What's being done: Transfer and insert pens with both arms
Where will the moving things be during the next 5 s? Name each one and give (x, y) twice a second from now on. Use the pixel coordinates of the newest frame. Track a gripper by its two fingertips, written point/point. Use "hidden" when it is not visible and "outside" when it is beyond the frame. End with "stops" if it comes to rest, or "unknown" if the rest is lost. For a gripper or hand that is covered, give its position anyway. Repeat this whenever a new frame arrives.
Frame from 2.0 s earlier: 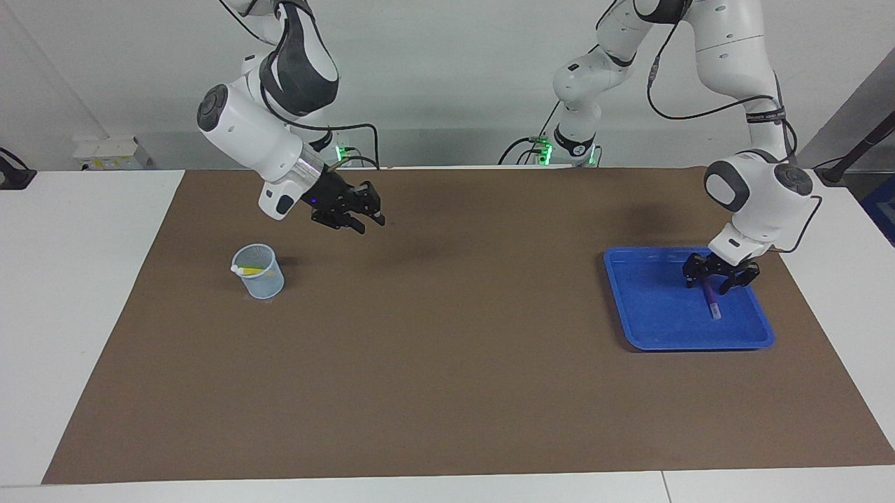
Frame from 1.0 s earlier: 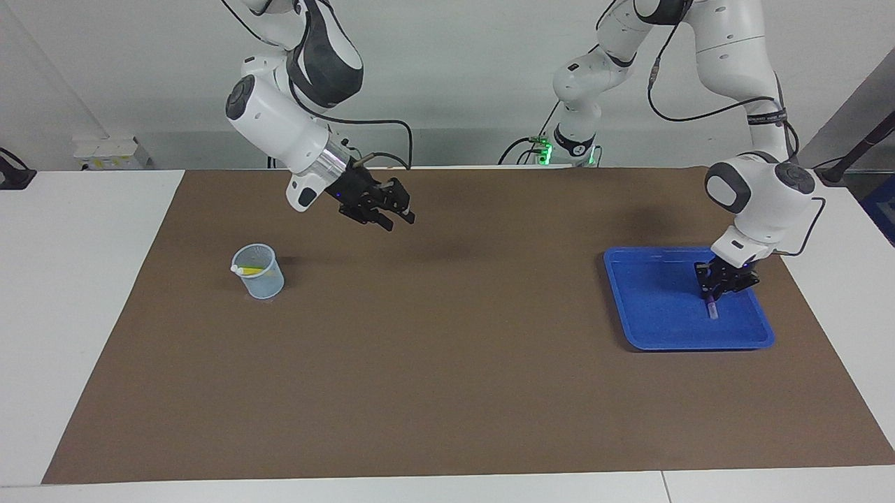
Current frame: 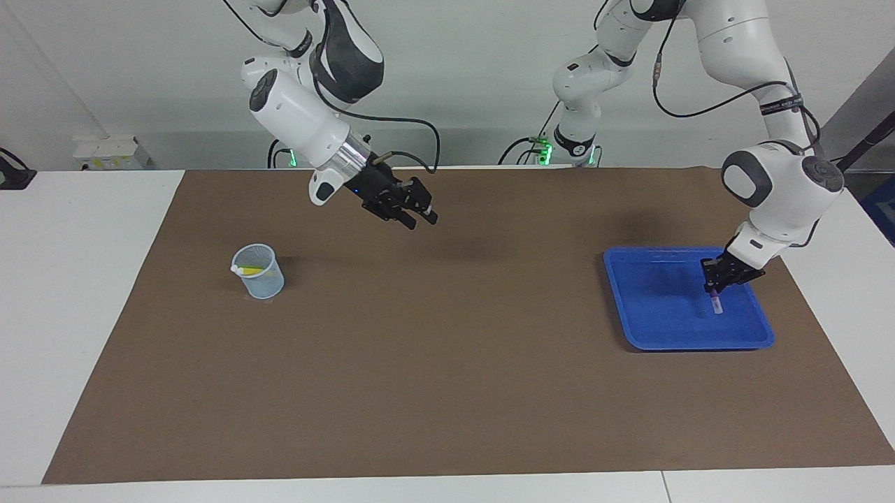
purple pen: (713, 291) (675, 268) (622, 248) (579, 228) (560, 212) (557, 204) (555, 201) (554, 198) (557, 198) (554, 201) (517, 207)
robot's left gripper: (710, 289)/(717, 289) (676, 273)/(680, 271) (625, 255)/(625, 251) (579, 235)/(577, 229) (561, 217)/(560, 211) (559, 211)/(558, 205) (556, 209)/(555, 203) (556, 207)/(554, 201) (557, 206)/(556, 200) (558, 209)/(555, 196) (560, 210)/(556, 192)
robot's right gripper: (415, 226)/(435, 221) (420, 225)/(439, 220) (440, 218)/(459, 214) (473, 212)/(492, 206) (516, 194)/(536, 186) (533, 195)/(553, 187) (536, 192)/(556, 184) (541, 192)/(554, 187) (542, 194)/(550, 191) (542, 194)/(549, 191) (523, 206)/(530, 203)

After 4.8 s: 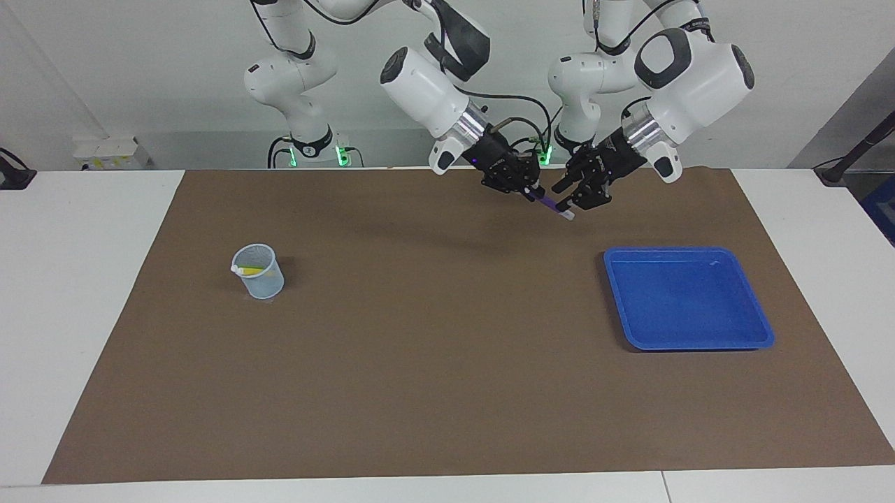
purple pen: (551, 204) (476, 210) (401, 217) (317, 222) (261, 234) (254, 253) (259, 265) (260, 281) stops
robot's left gripper: (560, 210)/(556, 193) (566, 211)/(563, 194) (615, 210)/(626, 202) (657, 199)/(679, 196) (666, 189)/(705, 183) (672, 193)/(711, 187) (681, 195)/(720, 190) (695, 202)/(736, 196) (671, 206)/(715, 202) (673, 206)/(718, 202) (682, 200)/(729, 197)
robot's right gripper: (535, 198)/(542, 196) (497, 215)/(504, 212) (404, 216)/(412, 213) (311, 225)/(318, 220) (245, 231)/(252, 225) (252, 252)/(259, 246) (247, 258)/(265, 243) (234, 250)/(269, 224) (227, 224)/(271, 207) (231, 220)/(277, 208) (238, 222)/(284, 211)

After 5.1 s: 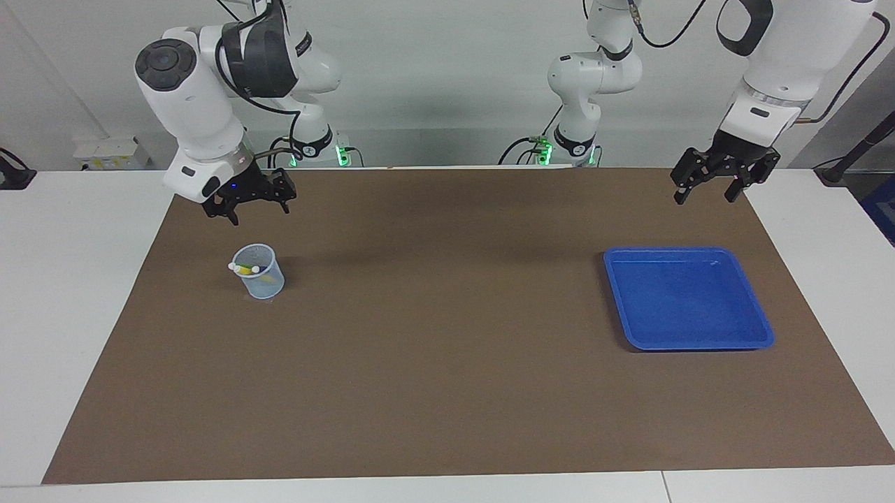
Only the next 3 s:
robot's right gripper: (237, 221)/(284, 211) (237, 219)/(284, 210) (237, 219)/(284, 209) (237, 219)/(284, 209) (235, 219)/(282, 210) (233, 217)/(280, 208) (216, 204)/(266, 195)

